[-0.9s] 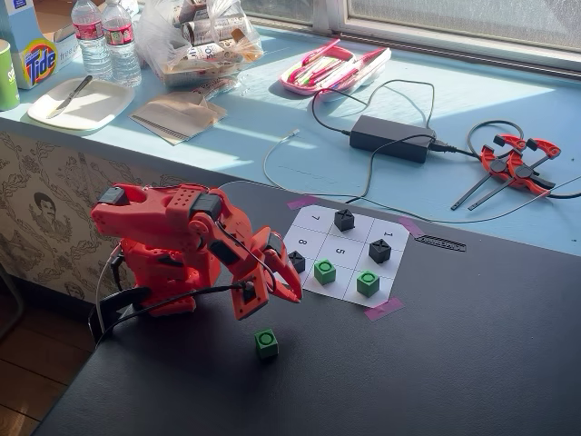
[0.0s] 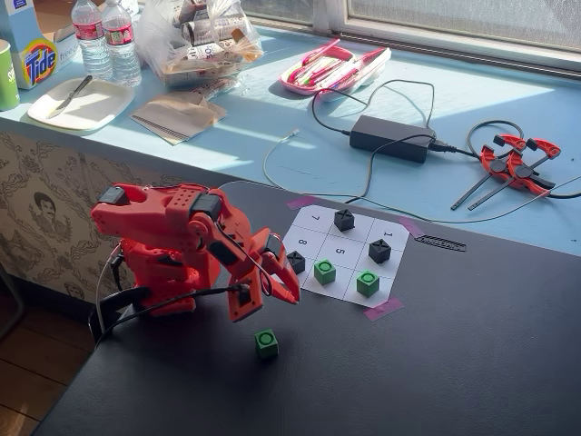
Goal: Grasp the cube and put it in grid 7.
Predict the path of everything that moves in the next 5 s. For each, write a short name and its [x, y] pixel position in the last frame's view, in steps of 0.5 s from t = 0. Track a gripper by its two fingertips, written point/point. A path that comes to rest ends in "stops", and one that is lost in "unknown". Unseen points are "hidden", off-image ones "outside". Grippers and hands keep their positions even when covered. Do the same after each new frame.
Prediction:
green cube with circle: [266, 344] [266, 344] [266, 344] [266, 344] [266, 344] [270, 340] [276, 334] [283, 320] [296, 275] [309, 230] [314, 212]
red robot gripper: [296, 304]/[300, 301] [296, 304]/[300, 301] [296, 304]/[300, 301] [286, 304]/[295, 300] [276, 304]/[291, 299] [272, 311]/[289, 306] [272, 323]/[289, 317] [276, 324]/[291, 317] [291, 280]/[300, 271] [307, 236]/[310, 225] [313, 216]/[314, 203]

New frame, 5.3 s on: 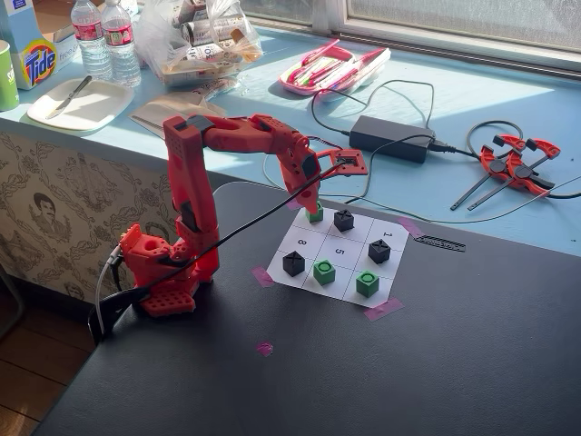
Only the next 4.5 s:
red robot gripper: [313, 213]/[314, 199] [330, 195]/[331, 178] [314, 224]/[318, 219] [288, 285]/[292, 281] [285, 312]/[288, 309] [284, 318]/[288, 315] stops

